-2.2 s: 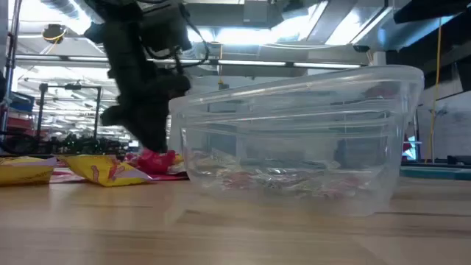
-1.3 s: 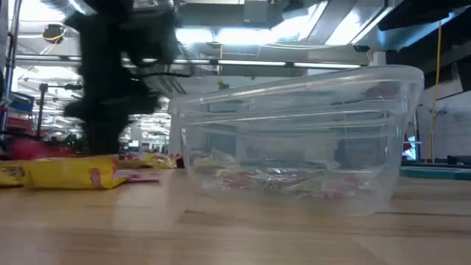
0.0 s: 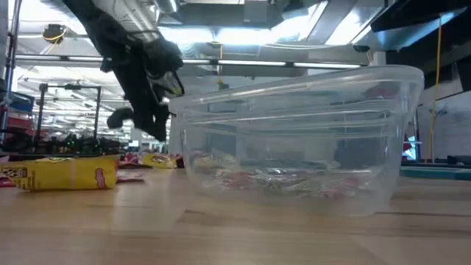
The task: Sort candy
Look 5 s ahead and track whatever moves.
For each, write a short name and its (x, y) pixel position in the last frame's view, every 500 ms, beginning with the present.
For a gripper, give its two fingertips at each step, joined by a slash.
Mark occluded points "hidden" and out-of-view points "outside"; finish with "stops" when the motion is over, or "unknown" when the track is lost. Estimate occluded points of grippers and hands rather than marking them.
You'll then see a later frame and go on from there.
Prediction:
clear plastic container with candy: (296, 140) (296, 140) (296, 140) (296, 140) (296, 140) (296, 140) (296, 140) (296, 140) (300, 140) (306, 140) (345, 142)
clear lid with teal rim: (438, 172) (438, 172) (438, 172) (438, 172) (438, 172) (438, 172) (438, 172) (436, 172) (429, 163) (421, 149) (413, 123)
yellow candy packet with black print: (60, 174) (60, 174) (60, 174) (60, 174) (60, 174) (60, 174) (60, 174) (60, 174) (60, 174) (60, 174) (83, 175)
small yellow candy packet: (159, 160) (147, 166) (132, 170) stops
left gripper: (160, 141)/(165, 140) (157, 164)/(163, 163) (169, 129)/(174, 126) (175, 145)/(180, 143) (170, 128)/(175, 126) (190, 53)/(195, 50) (178, 53)/(183, 47) (188, 85)/(192, 79) (192, 103)/(196, 92) (185, 113)/(189, 93) (225, 128)/(230, 109)
right gripper: outside outside outside outside outside outside (438, 95)/(450, 91) (458, 155)/(470, 158) (448, 152)/(464, 156) (439, 126)/(452, 128) (426, 75)/(437, 77)

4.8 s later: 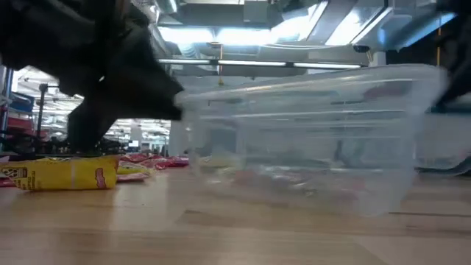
clear plastic container with candy: (310, 140) (397, 146) (418, 146) (418, 146) (418, 146) (422, 148) (425, 150) (431, 146) (434, 141) (436, 143) (437, 144)
clear lid with teal rim: (416, 140) (408, 97) (414, 82) (414, 77) (412, 73) (414, 74) (407, 88) (414, 90) (419, 87) (419, 90) (416, 99)
yellow candy packet with black print: (60, 174) (118, 177) (160, 181) stops
left gripper: (180, 119)/(185, 93) (291, 142)/(297, 132) (351, 82)/(361, 74) (412, 72)/(427, 55) (459, 49)/(468, 29) (470, 73)/(470, 54) (470, 116)/(470, 99) (470, 110)/(470, 95) (470, 82)/(470, 70) (467, 87)/(470, 77) (470, 33)/(470, 22)
right gripper: (434, 110)/(445, 112) (414, 22)/(425, 24) outside outside outside outside (438, 63)/(449, 66) (431, 54)/(442, 57) (427, 40)/(438, 44) (434, 33)/(445, 37) (438, 33)/(449, 37)

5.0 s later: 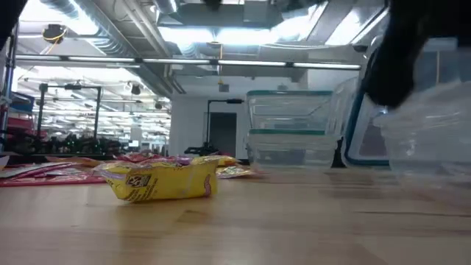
clear plastic container with candy: (437, 144) (438, 146) (431, 149) (425, 149) stops
clear lid with teal rim: (416, 99) (435, 99) (431, 75) (420, 60) (425, 60) (427, 70) (430, 94) (425, 72) (421, 59) (418, 57) (420, 63)
left gripper: (470, 33)/(470, 22) (445, 126)/(451, 119) (377, 144)/(384, 140) (341, 120)/(348, 117) (342, 113)/(350, 110) stops
right gripper: (438, 33)/(449, 37) (431, 78)/(442, 82) outside outside outside outside outside outside outside outside outside

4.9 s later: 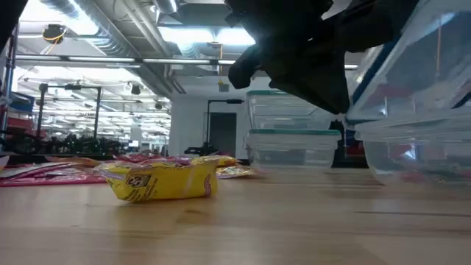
clear plastic container with candy: (425, 149) (425, 149) (426, 149) (427, 149) (428, 149) (430, 148) (432, 148) (434, 147) (441, 144) (425, 141) (400, 140)
clear lid with teal rim: (421, 64) (417, 57) (421, 67) (425, 78) (425, 89) (426, 97) (429, 101) (431, 100) (437, 94) (420, 89) (395, 88)
left gripper: (341, 114)/(349, 110) (341, 113)/(348, 110) (335, 121)/(342, 119) (335, 115)/(342, 113) (373, 56)/(381, 51) (419, 48)/(428, 40) (455, 29)/(458, 20) (470, 32)/(470, 24) (470, 66)/(470, 57) (453, 103)/(460, 97) (422, 106)/(430, 101)

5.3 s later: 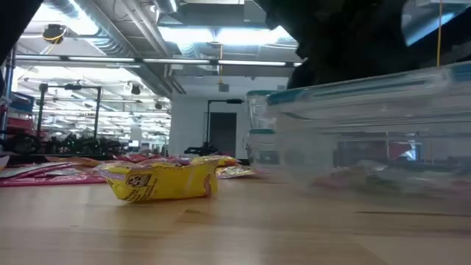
clear plastic container with candy: (384, 141) (369, 141) (362, 140) (355, 137) (351, 137) (345, 141) (350, 139) (361, 140) (372, 141) (389, 147) (372, 145)
clear lid with teal rim: (380, 88) (365, 86) (359, 82) (352, 75) (349, 75) (342, 83) (348, 71) (359, 77) (370, 83) (386, 101) (372, 102)
yellow candy packet with black print: (160, 181) (160, 181) (160, 181) (160, 181) (160, 181) (160, 181) (157, 181) (138, 181) (120, 181) stops
left gripper: (401, 103)/(410, 99) (386, 98)/(395, 94) (387, 97)/(396, 93) (394, 97)/(403, 93) (382, 94)/(391, 91) (342, 82)/(349, 79) (364, 62)/(373, 57) (381, 79)/(390, 74) (398, 96)/(407, 92) (408, 124)/(417, 120) (378, 105)/(386, 102)
right gripper: outside outside outside (456, 124)/(466, 128) (451, 121)/(461, 124) (449, 116)/(459, 120) (416, 110)/(427, 114) outside outside outside (458, 151)/(465, 155)

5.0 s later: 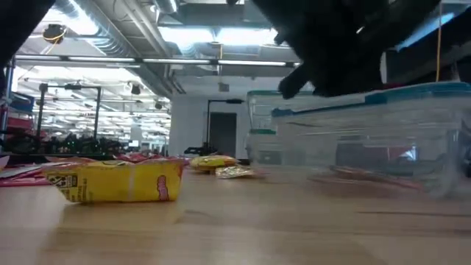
clear plastic container with candy: (372, 145) (362, 146) (356, 146) (338, 146) (331, 146) (299, 145) (301, 145) (320, 145) (346, 145) (345, 146) (333, 146)
clear lid with teal rim: (372, 102) (364, 102) (357, 107) (339, 110) (332, 107) (299, 108) (301, 108) (321, 105) (349, 101) (349, 102) (335, 105)
shiny foil candy packet: (235, 172) (235, 172) (235, 172) (235, 172) (235, 172) (219, 172) stops
left gripper: (378, 105)/(386, 102) (366, 114)/(373, 111) (373, 121)/(380, 119) (388, 118)/(395, 114) (380, 116)/(388, 112) (319, 113)/(327, 111) (297, 125)/(305, 122) (321, 104)/(329, 100) (349, 66)/(356, 62) (308, 99)/(315, 95) (300, 104)/(307, 99)
right gripper: (458, 151)/(465, 155) (446, 132)/(453, 137) (448, 130)/(458, 137) (428, 124)/(433, 138) (425, 109)/(431, 123) (416, 115)/(423, 123) (394, 127)/(401, 136) (407, 92)/(414, 104) (445, 26)/(456, 40) (434, 91)/(445, 103) (427, 119)/(438, 128)

